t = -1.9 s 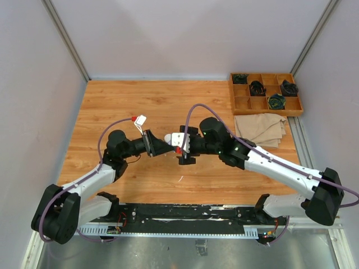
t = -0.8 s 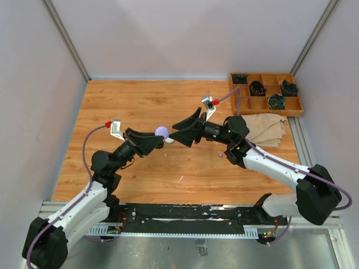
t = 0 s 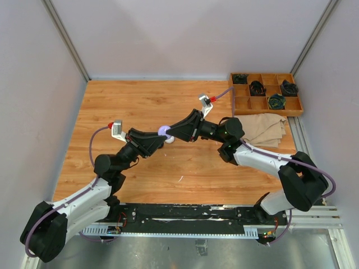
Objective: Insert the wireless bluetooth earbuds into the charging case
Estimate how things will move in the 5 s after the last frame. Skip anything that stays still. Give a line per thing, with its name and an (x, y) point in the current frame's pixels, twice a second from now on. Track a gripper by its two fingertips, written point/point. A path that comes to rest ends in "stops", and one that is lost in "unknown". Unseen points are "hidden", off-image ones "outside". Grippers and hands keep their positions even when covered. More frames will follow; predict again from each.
purple charging case: (164, 132) (166, 136) (171, 140) (178, 144) (179, 146) (178, 147) (174, 147) (169, 147) stops
robot's left gripper: (165, 133)/(166, 135) (165, 134)/(167, 140) (168, 140)/(172, 149) (175, 139)/(178, 150) (179, 144)/(180, 151) (180, 146)/(180, 150) (174, 146)/(176, 150) (168, 146)/(170, 150) stops
robot's right gripper: (166, 131)/(166, 129) (167, 134)/(167, 132) (173, 139)/(173, 135) (179, 144)/(179, 141) (179, 147)/(179, 143) (179, 148)/(179, 143) (181, 150)/(183, 135) (174, 155)/(176, 138) (169, 151)/(172, 134) (170, 149)/(173, 133) (171, 147)/(175, 131)

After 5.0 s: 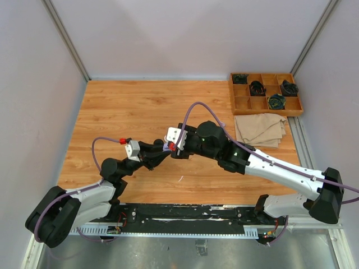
purple charging case: (168, 147) (169, 147) (169, 145) (168, 144) (168, 144) (168, 143) (168, 143) (167, 143) (164, 142) (160, 139) (159, 138)
purple earbud: hidden hidden hidden (222, 155) (222, 155) (222, 155) (222, 156) (221, 155) hidden hidden (169, 135)
robot's left gripper: (170, 148)/(171, 151) (170, 149)/(172, 153) (169, 146)/(171, 150) (168, 145)/(170, 149) (168, 145)/(170, 149) (168, 145)/(170, 149) (168, 146)/(170, 149) (168, 145)/(170, 149) (164, 145)/(167, 148) (161, 141)/(164, 145) (159, 139)/(162, 143)
robot's right gripper: (171, 146)/(175, 130) (172, 143)/(177, 126) (189, 144)/(197, 129) (211, 147)/(222, 138) (216, 155)/(224, 150) (217, 156)/(223, 152) (219, 157)/(223, 154) (219, 156)/(221, 154) (207, 144)/(209, 142) (189, 136)/(191, 134) (171, 137)/(173, 135)

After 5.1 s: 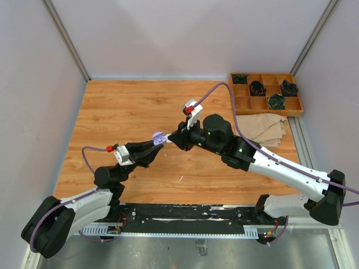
purple earbud: (169, 135) hidden hidden hidden hidden hidden (158, 140) stops
purple earbud: hidden hidden (223, 124) (223, 124) (223, 124) (223, 124) hidden hidden (223, 124) (225, 126) (225, 133)
robot's right gripper: (169, 136)/(171, 134) (160, 140)/(162, 137) (159, 138)/(161, 136) (157, 140)/(159, 138) (157, 140)/(162, 136) (158, 142)/(167, 135) (181, 128)/(192, 122) (211, 122)/(223, 119) (220, 123)/(228, 122) (223, 124)/(226, 123) (223, 134)/(226, 134)

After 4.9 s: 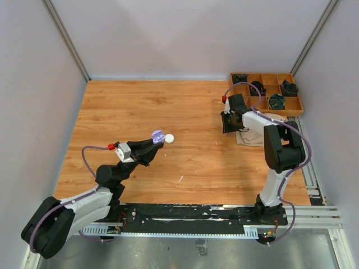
purple earbud: (225, 133) hidden hidden (218, 146) (218, 146) (219, 148) (219, 149) (219, 148) (219, 147) hidden hidden
robot's right gripper: (223, 132)/(226, 131) (216, 148)/(220, 147) (209, 152)/(214, 150) (208, 144)/(216, 139) (211, 148)/(220, 143) (212, 152)/(220, 148) (214, 149)/(221, 146) (215, 147)/(220, 145) (217, 147)/(220, 146) (214, 136)/(216, 135) (196, 126)/(199, 124)

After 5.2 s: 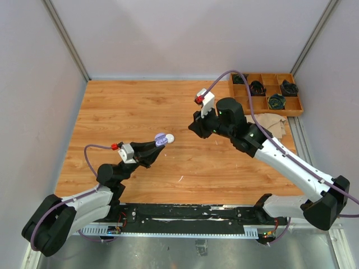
purple charging case: (161, 140) (161, 140) (161, 140) (160, 140) (160, 140) (161, 141) (163, 143) (166, 145) (167, 148) (169, 151) (169, 151)
purple earbud: (160, 142) (160, 143) (160, 143) (159, 143) (159, 143) (160, 144) (162, 145) (165, 148) (166, 150) (168, 153) (168, 154)
purple earbud: hidden (171, 132) (162, 136) hidden hidden hidden (166, 143) (169, 147) (170, 149) (172, 152) (172, 153)
robot's left gripper: (161, 141)/(164, 145) (162, 142)/(165, 146) (162, 142)/(164, 146) (162, 142)/(164, 145) (162, 142)/(164, 145) (162, 142)/(164, 146) (164, 144)/(166, 148) (167, 147)/(169, 151) (168, 150)/(170, 154) (170, 152)/(171, 157) (170, 154)/(172, 158)
robot's right gripper: (189, 126)/(191, 124) (166, 135)/(167, 132) (158, 140)/(159, 137) (159, 140)/(160, 138) (160, 141)/(162, 138) (161, 143)/(164, 137) (167, 148)/(173, 131) (172, 145)/(180, 129) (170, 145)/(178, 129) (172, 146)/(178, 129) (172, 161)/(172, 142)

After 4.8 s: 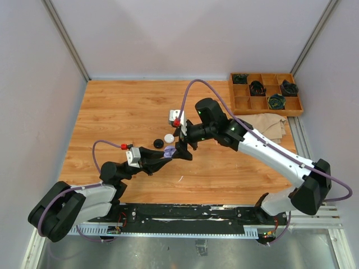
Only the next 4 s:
purple charging case: (169, 152) (169, 150) (169, 148) (167, 144) (157, 145) (152, 147) stops
robot's left gripper: (170, 154)/(172, 158) (170, 152)/(171, 156) (168, 148)/(170, 151) (168, 142)/(170, 145) (157, 143)/(160, 143) (151, 153)/(154, 152) (149, 151)/(154, 148) (140, 152)/(153, 144) (127, 140)/(142, 134)
robot's right gripper: (172, 157)/(173, 137) (173, 165)/(172, 146) (174, 163)/(173, 144) (181, 153)/(187, 134) (201, 152)/(217, 137) (215, 151)/(235, 142) (220, 148)/(241, 141) (222, 148)/(243, 142) (237, 144)/(260, 141)

